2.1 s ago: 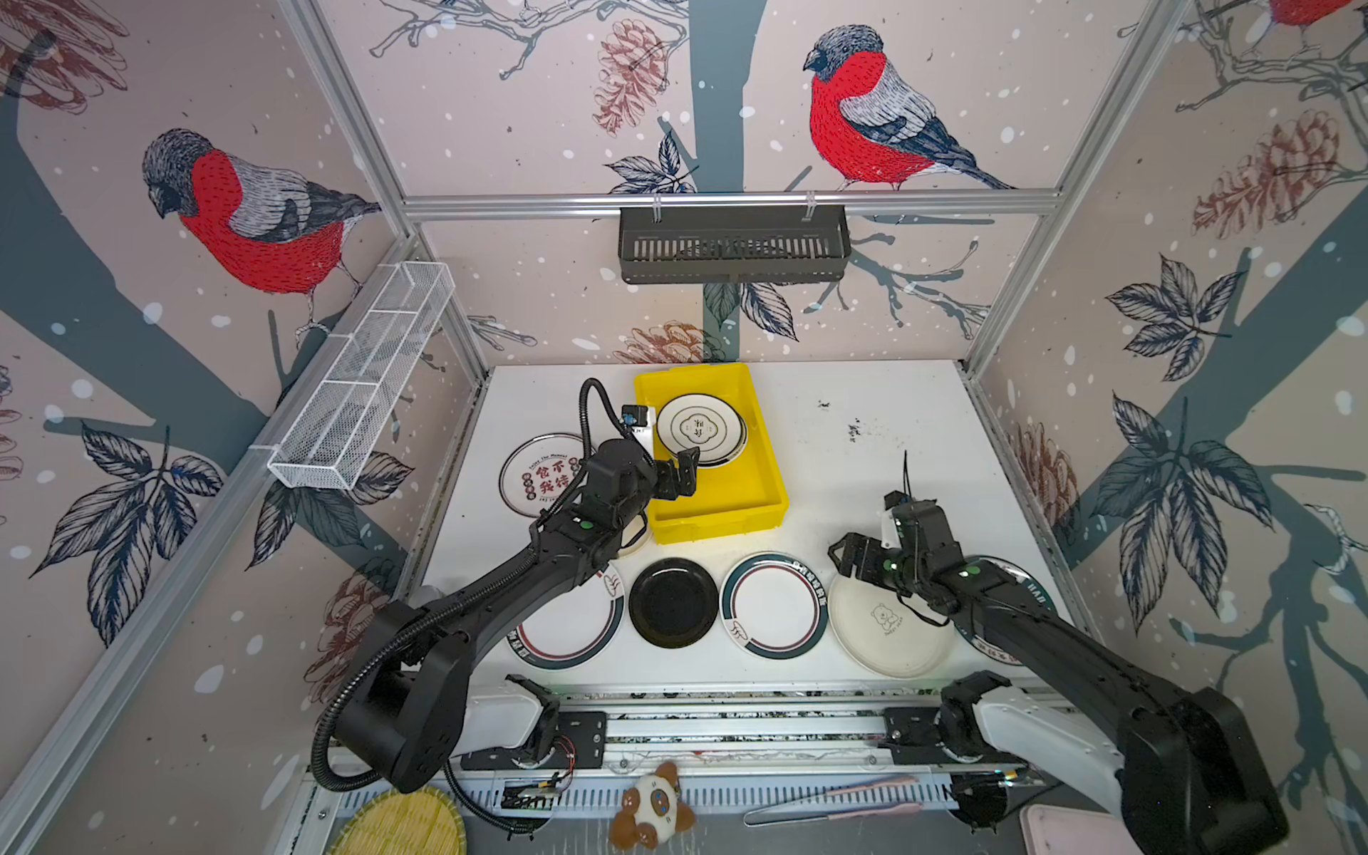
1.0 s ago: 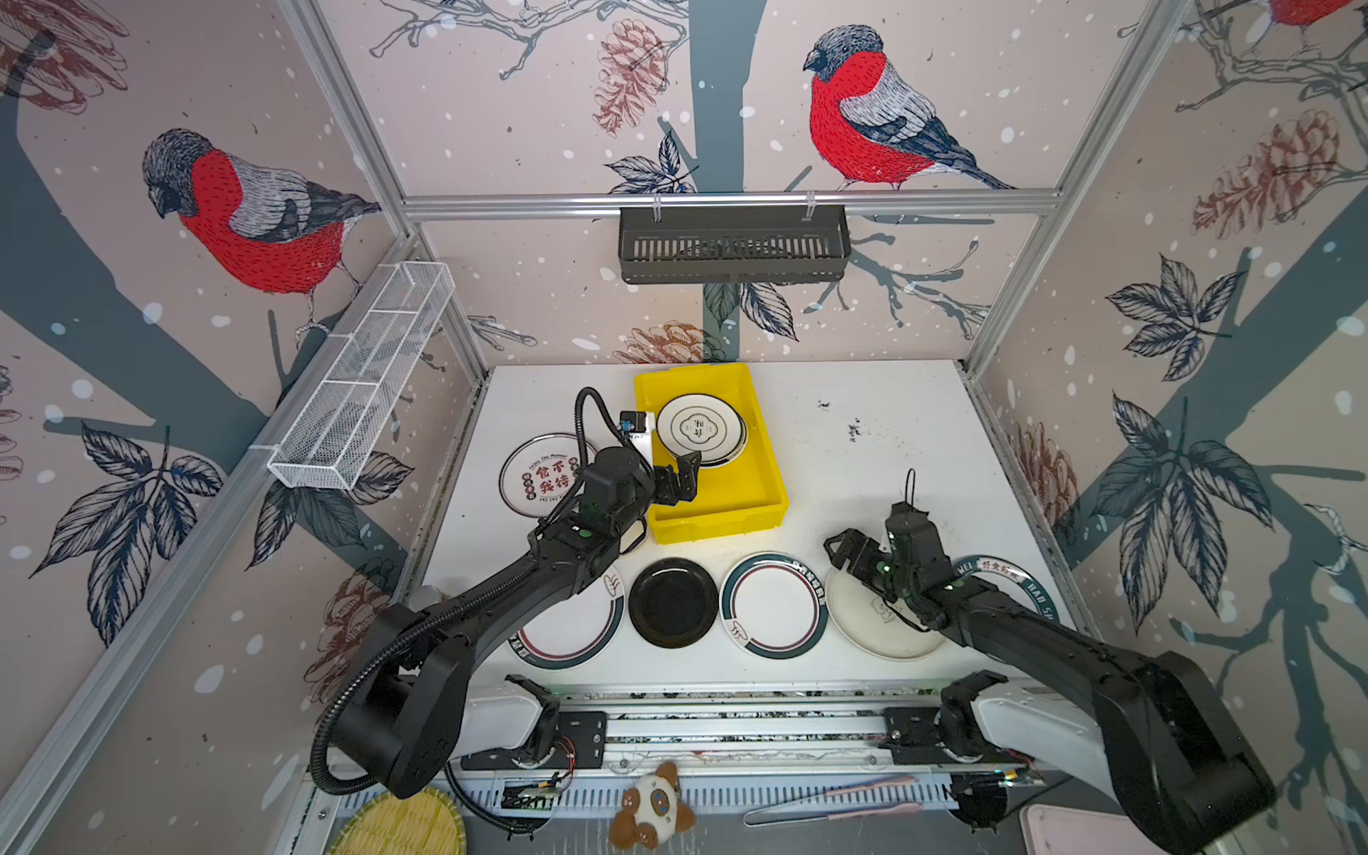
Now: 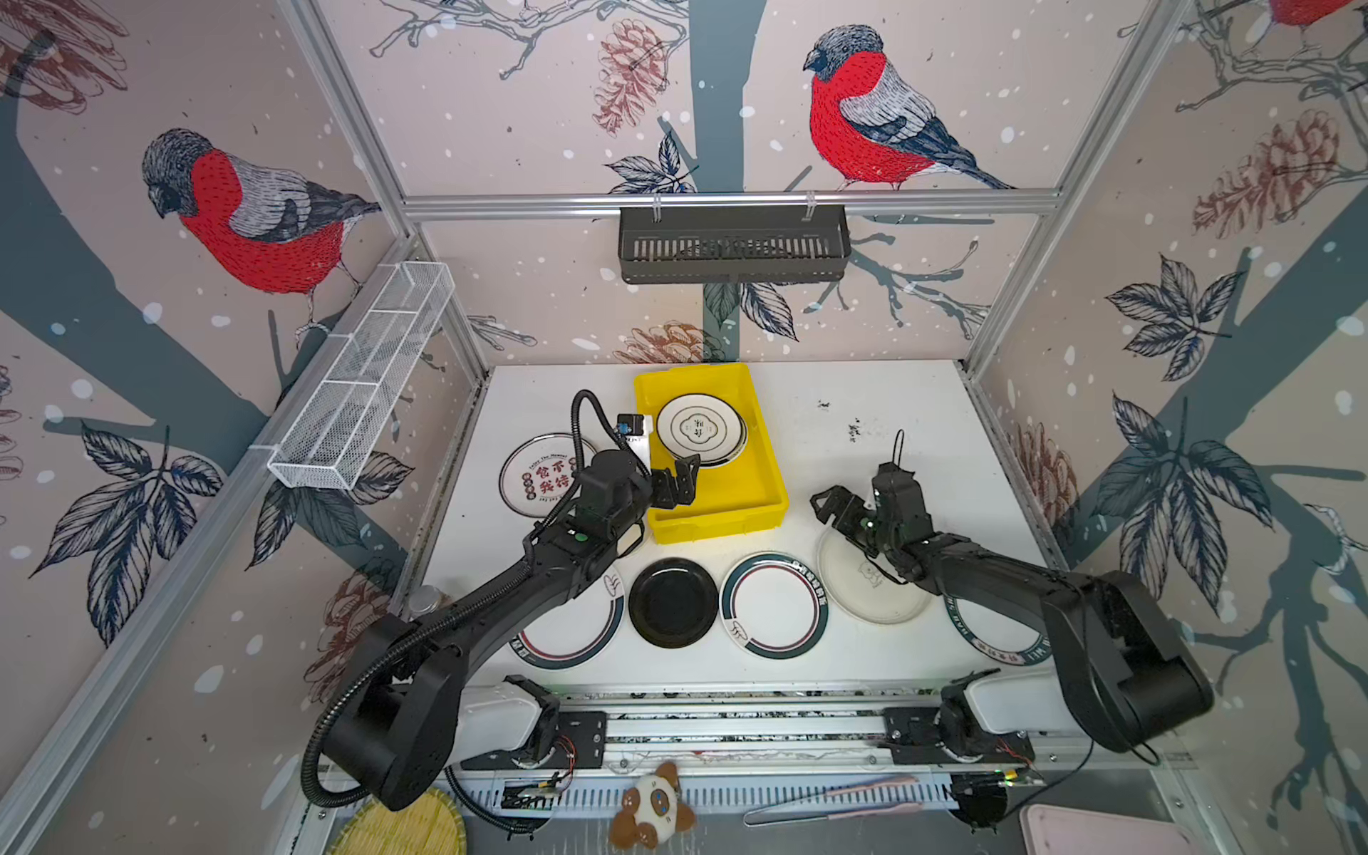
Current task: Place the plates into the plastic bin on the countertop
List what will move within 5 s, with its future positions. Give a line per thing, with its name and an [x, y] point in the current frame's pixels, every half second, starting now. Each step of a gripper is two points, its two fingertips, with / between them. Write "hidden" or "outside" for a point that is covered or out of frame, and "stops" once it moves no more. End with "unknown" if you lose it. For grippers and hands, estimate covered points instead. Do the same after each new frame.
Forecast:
cream plate: [874, 573] [864, 542] [851, 509] [851, 509] [851, 509] [851, 509] [851, 500] [850, 475] [838, 462] [823, 462] [826, 463]
robot's left gripper: [650, 454]/[698, 458] [647, 454]/[695, 457] [643, 456]/[691, 460] [644, 459]/[692, 462] [649, 456]/[696, 460] [649, 456]/[696, 460] [652, 459]/[698, 463] [663, 462]/[708, 466] [730, 461]/[761, 468] [757, 458]/[784, 465] [771, 459]/[773, 460]
robot's right gripper: [813, 499]/[845, 523] [801, 478]/[833, 501] [813, 441]/[845, 463] [875, 481]/[912, 503] [895, 512]/[919, 529] [895, 528]/[904, 534] [897, 522]/[899, 524] [903, 495]/[905, 497] [885, 477]/[887, 478] stops

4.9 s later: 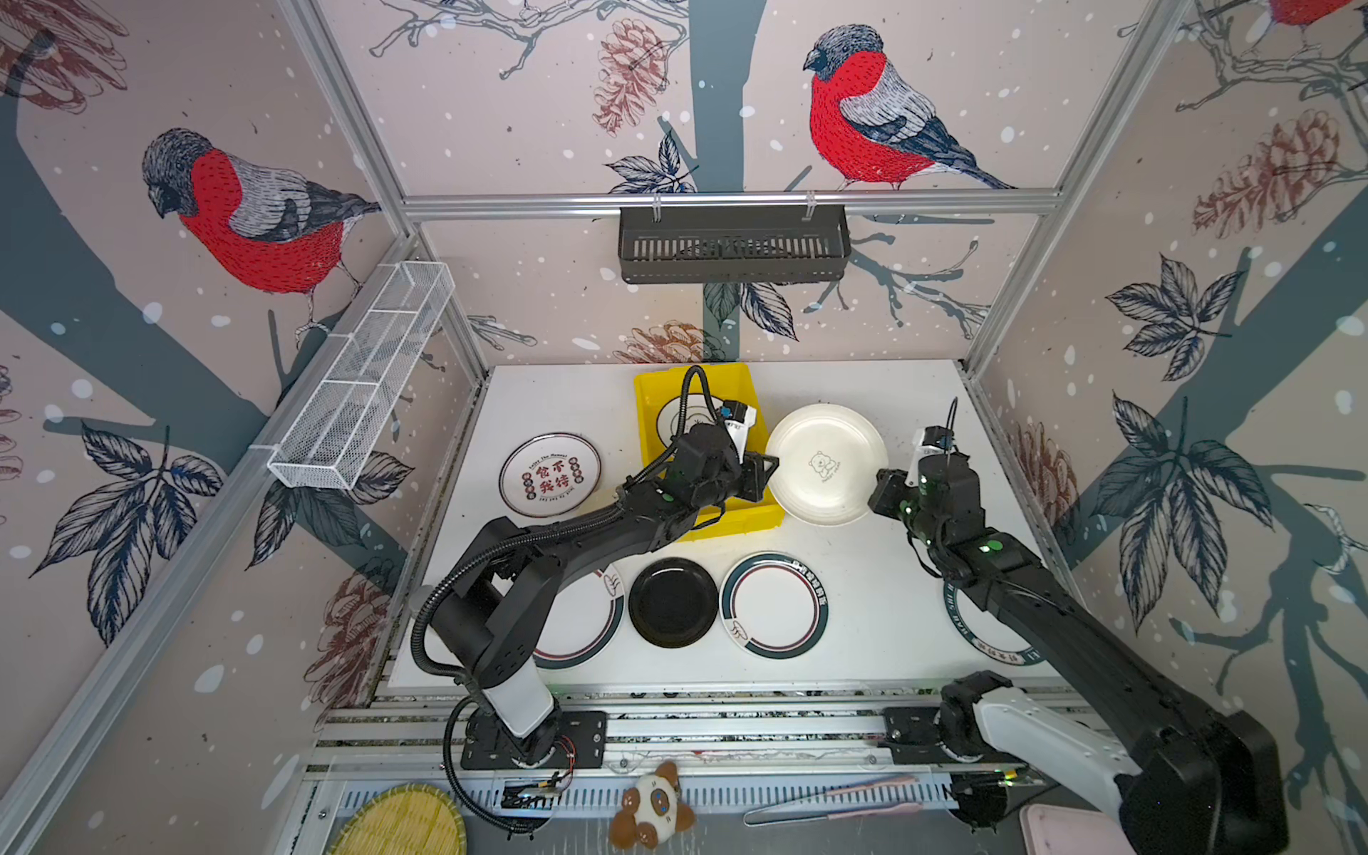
cream plate: [825, 462] [829, 470] [804, 445] [718, 415] [707, 411] [704, 420] stops
white plate with lettered green rim: [1000, 611] [1000, 611] [1000, 611] [1000, 611] [1000, 611] [1000, 611] [1000, 611] [1000, 611] [995, 603] [981, 584] [949, 558]
robot's left gripper: [771, 461]/[780, 463] [773, 461]/[776, 461] [748, 438]/[751, 438] [668, 417]/[671, 417] [658, 412]/[660, 412] [647, 416]/[671, 414] [650, 411]/[688, 411] [673, 430]/[715, 437] stops
robot's right gripper: [878, 473]/[881, 474] [865, 471]/[883, 476] [857, 465]/[906, 480] [869, 472]/[918, 489] [874, 471]/[923, 490] [884, 474]/[938, 491] [911, 491]/[967, 512] [927, 516]/[978, 547] [927, 546]/[974, 583] [902, 525]/[937, 565] [875, 506]/[906, 542]

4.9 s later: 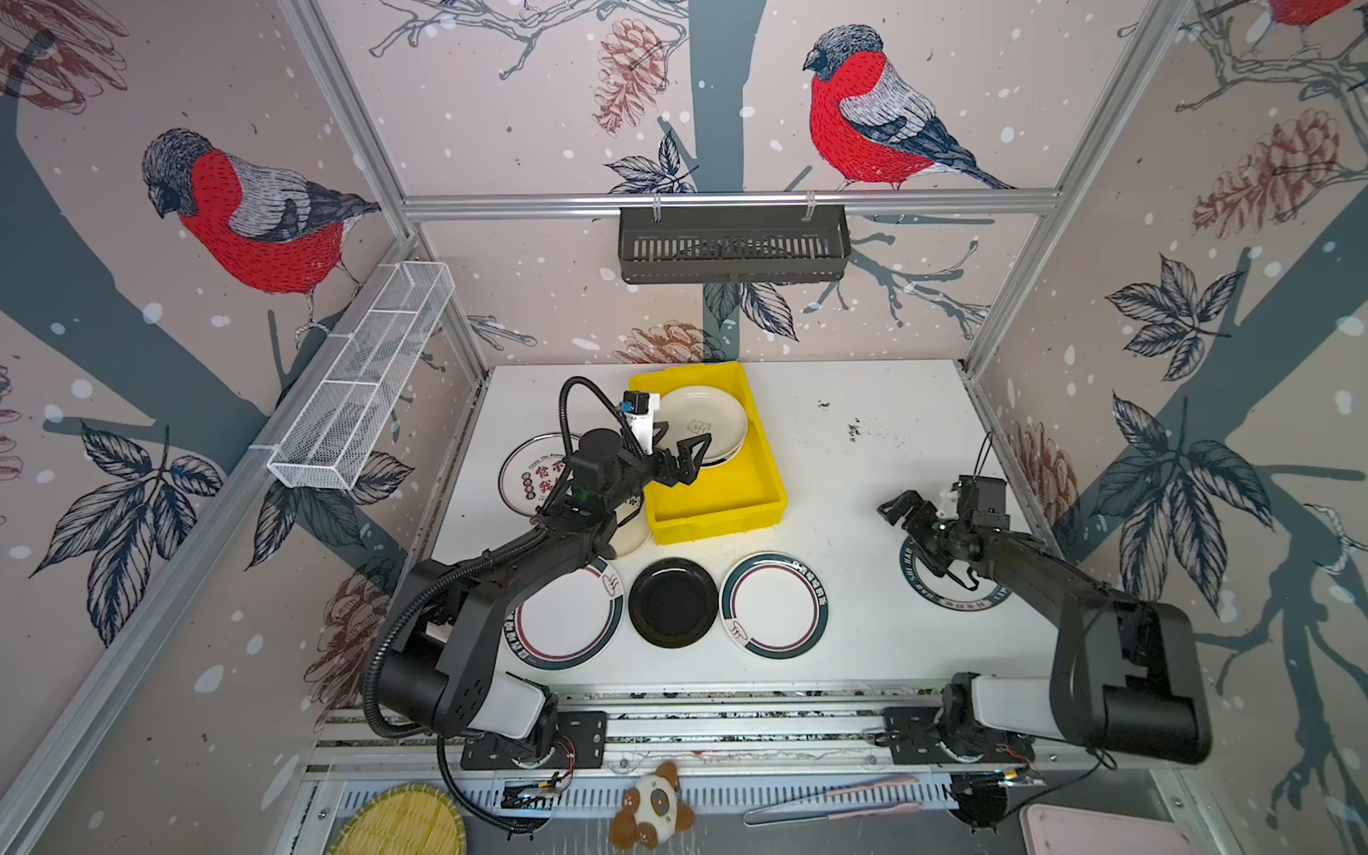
white plate with lettered green rim: [955, 562] [923, 543] [921, 551] [921, 551] [921, 551] [899, 540] [887, 533] [880, 527] [879, 518] [868, 486] [850, 458]
robot's left gripper: [669, 425]/[709, 437] [666, 429]/[708, 441] [671, 432]/[714, 446] [671, 427]/[715, 443] [670, 431]/[713, 447] [672, 432]/[715, 447] [680, 438]/[720, 452] [694, 450]/[732, 459] [708, 446]/[746, 456] [737, 454]/[766, 460] [766, 457]/[786, 460]
robot's right gripper: [879, 510]/[910, 547] [853, 492]/[883, 525] [874, 485]/[910, 518] [938, 534]/[975, 570] [937, 547]/[968, 577] [933, 557]/[942, 568] [924, 557]/[928, 562] [915, 555]/[917, 558] [919, 546]/[920, 549] [920, 515]/[921, 517] [891, 480]/[892, 482]

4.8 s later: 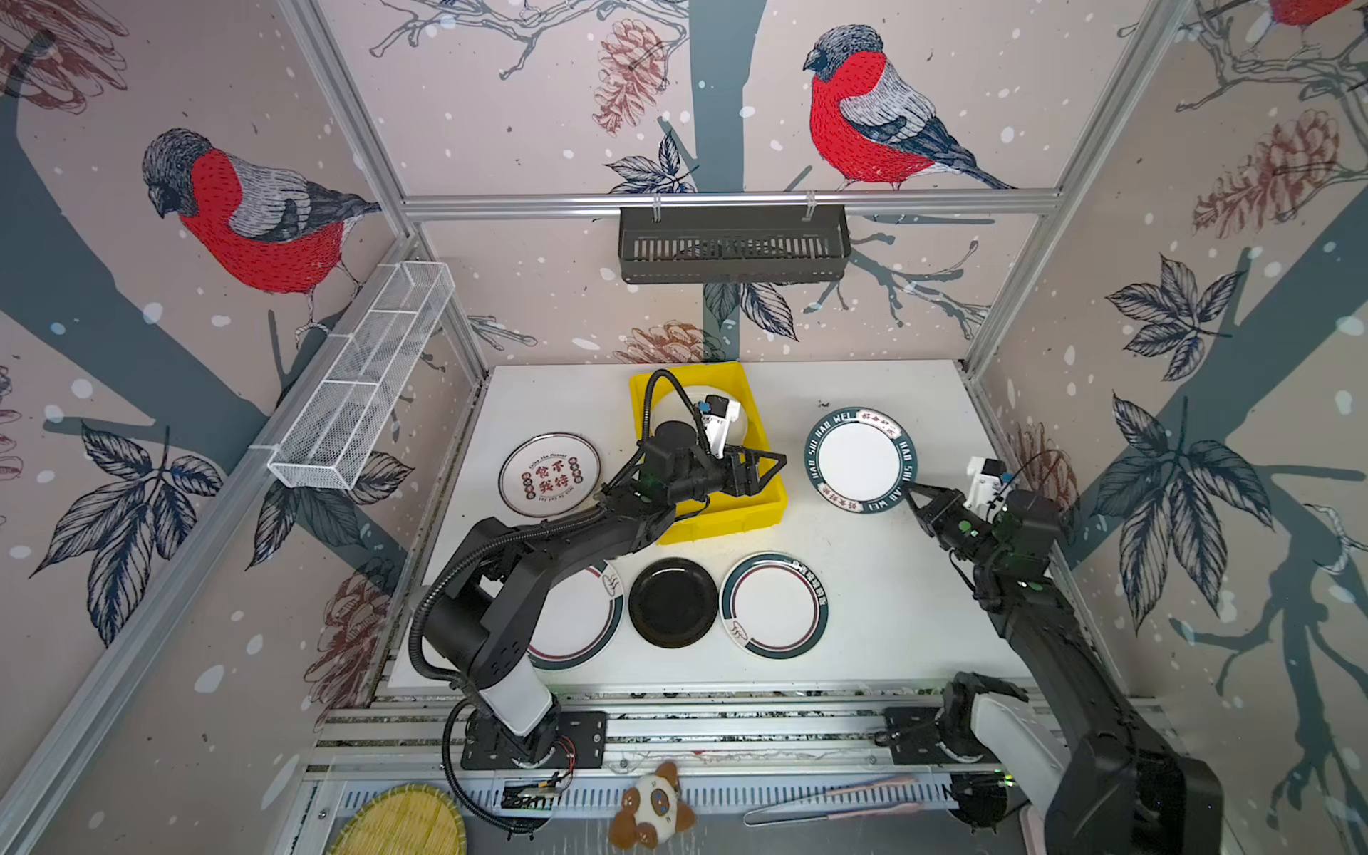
white plate with lettered green rim: [859, 460] [837, 455] [827, 453] [824, 453] [794, 436] [710, 408] [697, 410] [695, 417] stops
robot's left gripper: [760, 454]/[785, 460] [773, 457]/[790, 459] [780, 454]/[787, 455] [784, 454]/[786, 454] [758, 430]/[760, 430] [678, 410]/[680, 410] [657, 414]/[659, 414] [656, 413]/[669, 408] [659, 403]/[698, 396] [644, 409]/[688, 406] [634, 424]/[679, 420]
robot's right gripper: [903, 484]/[904, 486] [879, 474]/[880, 475] [867, 475]/[868, 476] [857, 469]/[870, 481] [855, 465]/[879, 482] [855, 467]/[882, 482] [857, 466]/[886, 480] [856, 468]/[885, 483] [839, 492]/[869, 505] [812, 552]/[843, 560] [815, 586]/[832, 589]

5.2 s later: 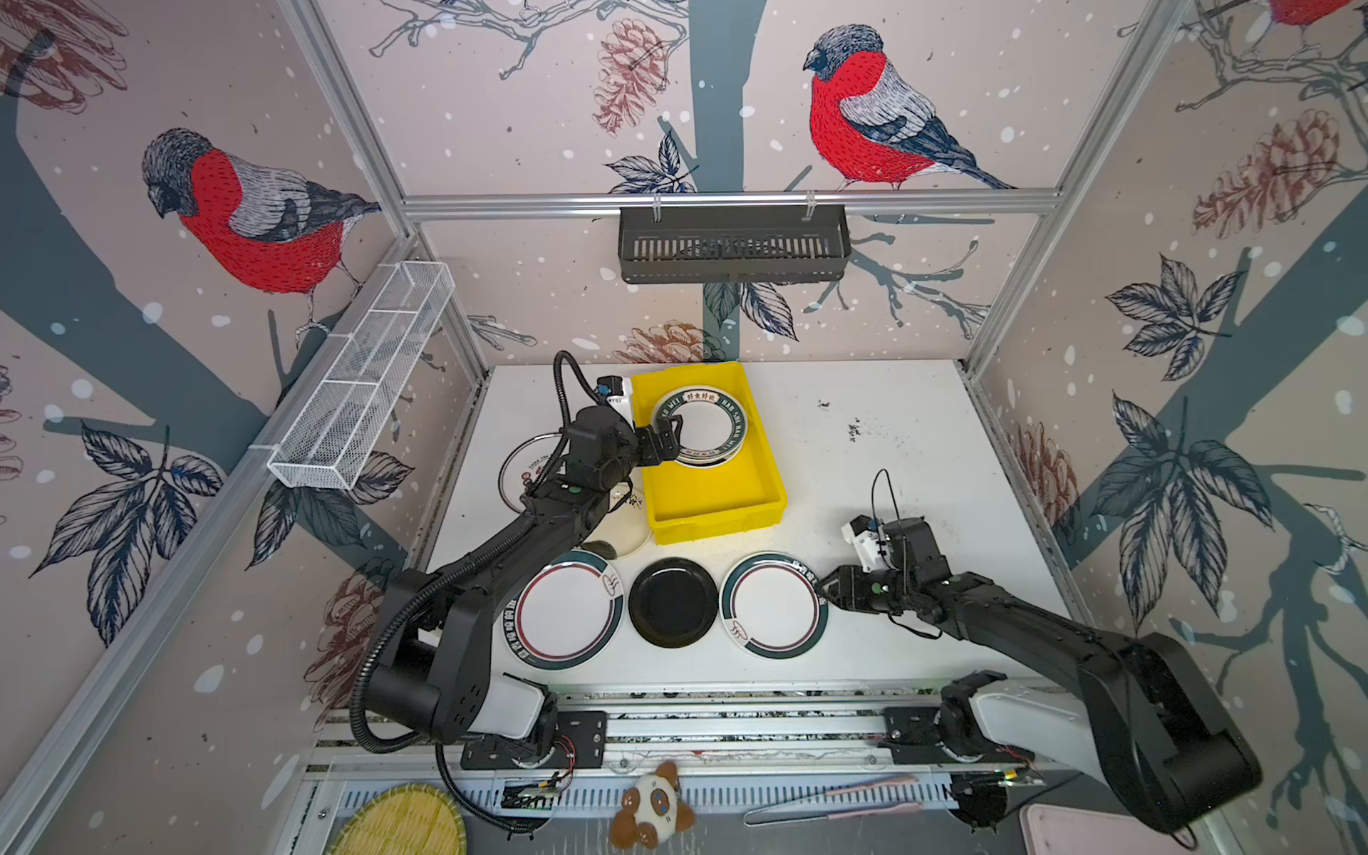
white plate with green and red rim: [774, 605] [772, 604] [772, 597] [798, 570] [843, 523] [864, 493] [851, 467] [837, 444] [828, 443] [817, 444] [760, 415]
robot's left gripper: [635, 423]/[680, 419] [639, 421]/[683, 416] [640, 428]/[684, 424] [641, 432]/[685, 428] [667, 433]/[709, 433] [709, 436]/[748, 438] [759, 437]/[784, 439] [774, 442]/[791, 441] [780, 441]/[792, 441] [788, 433]/[790, 433] [730, 409]/[732, 408]
robot's right gripper: [815, 589]/[829, 591] [812, 594]/[819, 596] [810, 585]/[813, 585] [838, 564]/[841, 564] [888, 526]/[890, 527] [913, 506]/[915, 507] [900, 462]/[902, 463] [885, 456]/[886, 457] [869, 450]/[870, 451] [856, 451]/[869, 460] [857, 448]/[881, 459]

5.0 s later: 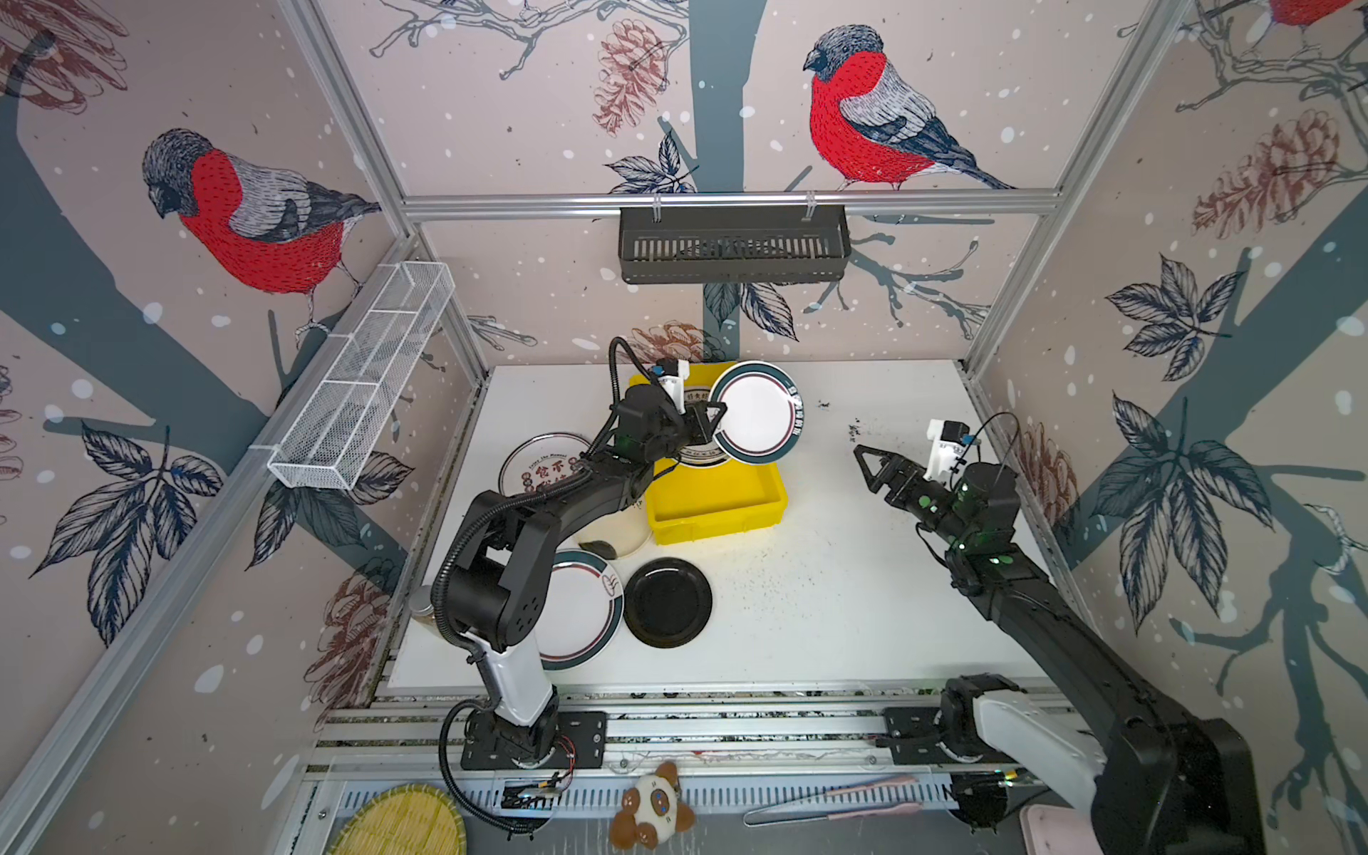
white plate with green and red rim: [755, 413] [703, 408] [695, 415] stops
robot's left gripper: [723, 407]/[726, 406] [674, 403]/[677, 403] [669, 404]/[682, 401] [664, 398]/[703, 393] [655, 399]/[697, 395] [628, 420]/[675, 418] [607, 452]/[654, 445] [605, 452]/[651, 444] stops
robot's right gripper: [857, 449]/[882, 460] [858, 456]/[885, 467] [860, 458]/[888, 470] [862, 463]/[891, 475] [859, 469]/[888, 480] [795, 524]/[825, 528] [734, 549]/[762, 544] [716, 570]/[730, 563] [700, 588]/[712, 580] [699, 596]/[707, 590] [704, 598]/[711, 594]

